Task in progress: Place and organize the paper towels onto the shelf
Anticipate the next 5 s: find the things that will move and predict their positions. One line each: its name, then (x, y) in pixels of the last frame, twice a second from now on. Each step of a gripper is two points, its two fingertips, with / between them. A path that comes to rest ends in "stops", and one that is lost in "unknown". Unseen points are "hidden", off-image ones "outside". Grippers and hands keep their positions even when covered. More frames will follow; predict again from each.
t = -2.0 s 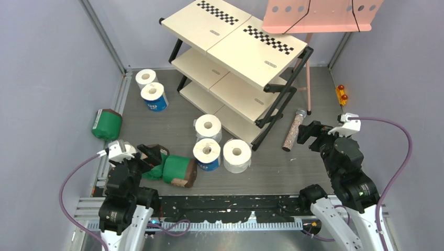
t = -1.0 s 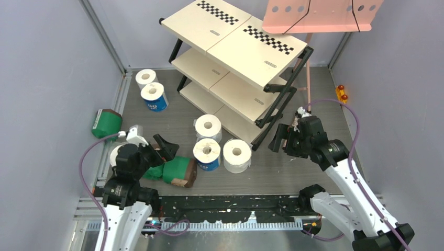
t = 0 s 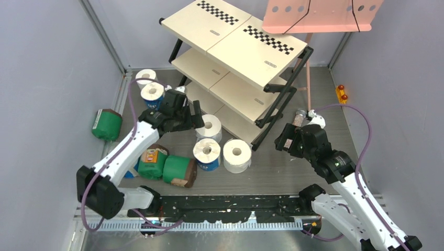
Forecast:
white paper towel roll: (208, 128) (208, 128) (207, 128) (197, 116) (179, 79) (173, 42) (185, 33) (193, 32) (195, 28) (198, 25) (203, 20)
robot's left gripper: (184, 127)/(203, 124) (194, 128)/(206, 126) (197, 127)/(205, 126) (186, 119)/(195, 118) (156, 75)/(166, 73) (154, 43)/(165, 41) (166, 33)/(176, 31) (174, 33)/(184, 31) (176, 29)/(186, 27) (178, 24)/(188, 22) (176, 14)/(193, 9)
robot's right gripper: (276, 141)/(296, 146) (283, 139)/(304, 144) (283, 139)/(305, 143) (286, 137)/(309, 142) (291, 137)/(314, 143) (295, 137)/(318, 143) stops

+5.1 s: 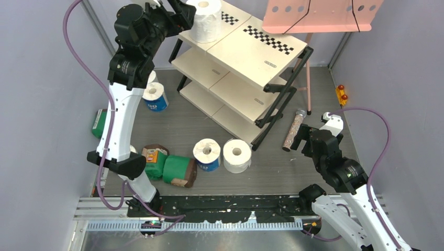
white paper towel roll: (204, 19) (204, 19) (204, 19) (201, 14) (194, 6) stops
robot's left gripper: (174, 12)/(194, 6) (188, 22)/(209, 23) (212, 25)/(231, 31) (212, 21)/(231, 25) (202, 17)/(221, 20) (187, 32)/(208, 38) (194, 94)/(213, 103) (210, 123)/(227, 136) (219, 135)/(234, 145) (225, 143)/(235, 150) (225, 145)/(231, 150)

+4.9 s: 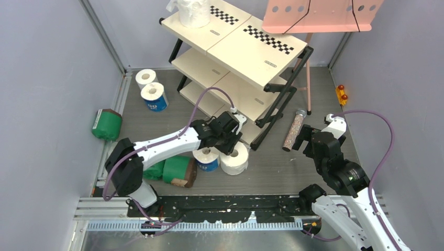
white paper towel roll: (234, 158) (227, 144) (212, 108) (207, 64) (214, 41) (214, 34) (215, 32) (219, 29) (225, 23) stops
robot's left gripper: (226, 146)/(232, 150) (216, 132)/(222, 137) (190, 98)/(198, 103) (189, 50)/(200, 56) (196, 31)/(207, 37) (197, 26)/(208, 31) (193, 18)/(212, 26) (187, 12)/(214, 21) (184, 10)/(215, 19) (158, 37)/(189, 42) (125, 88)/(149, 81)

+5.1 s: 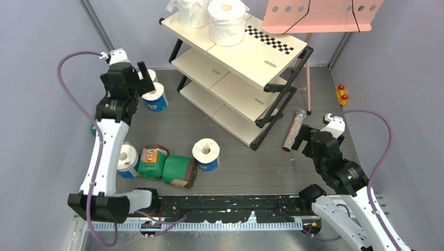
white paper towel roll: (147, 81) (147, 81) (147, 81) (147, 81) (147, 81) (147, 81) (146, 79) (142, 66) (158, 63) (177, 64) (202, 57)
robot's left gripper: (123, 89)/(147, 81) (124, 88)/(141, 76) (131, 83)/(142, 73) (134, 83)/(141, 76) (136, 84)/(142, 78) (138, 83)/(142, 79) (136, 83)/(140, 80) (126, 64)/(131, 61) (142, 63)/(147, 61) (160, 62)/(165, 62) (183, 51)/(188, 52)

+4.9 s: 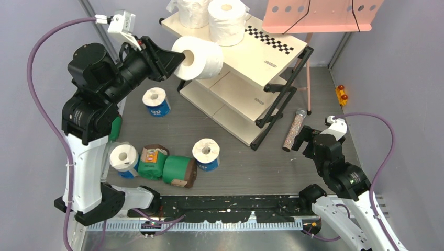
white paper towel roll: (197, 58) (224, 51) (237, 47) (240, 42) (241, 42) (244, 42) (250, 42) (257, 38) stops
robot's left gripper: (178, 53)/(183, 54) (203, 45)/(209, 46) (219, 39)/(225, 40) (222, 36)/(228, 36) (223, 36)/(228, 36) (227, 36)/(233, 37) (226, 33)/(237, 34) (223, 31)/(241, 34) (192, 53)/(216, 58) (184, 116)/(206, 121) (187, 145)/(206, 148)
robot's right gripper: (297, 137)/(319, 144) (297, 137)/(319, 144) (297, 137)/(319, 144) (297, 137)/(319, 144) (296, 137)/(319, 144) (296, 137)/(319, 144) (296, 137)/(319, 144) (296, 137)/(319, 144) (297, 137)/(319, 144) (298, 137)/(321, 144) (305, 133)/(330, 140)

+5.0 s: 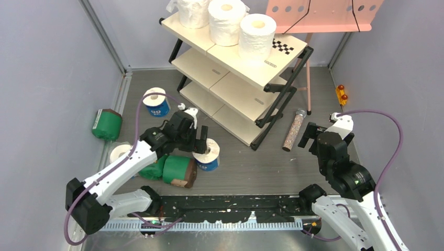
blue-wrapped paper roll: (207, 155) (206, 155) (201, 146) (187, 112) (183, 81) (186, 67) (187, 62) (187, 61) (187, 60) (188, 57) (191, 55)
robot's left gripper: (187, 144)/(206, 148) (193, 149)/(206, 151) (192, 147)/(201, 148) (170, 110)/(180, 110) (167, 74)/(178, 73) (170, 61)/(180, 60) (171, 54)/(185, 53) (166, 54)/(184, 51) (164, 69)/(178, 67) (169, 67)/(178, 65) (171, 56)/(180, 53)

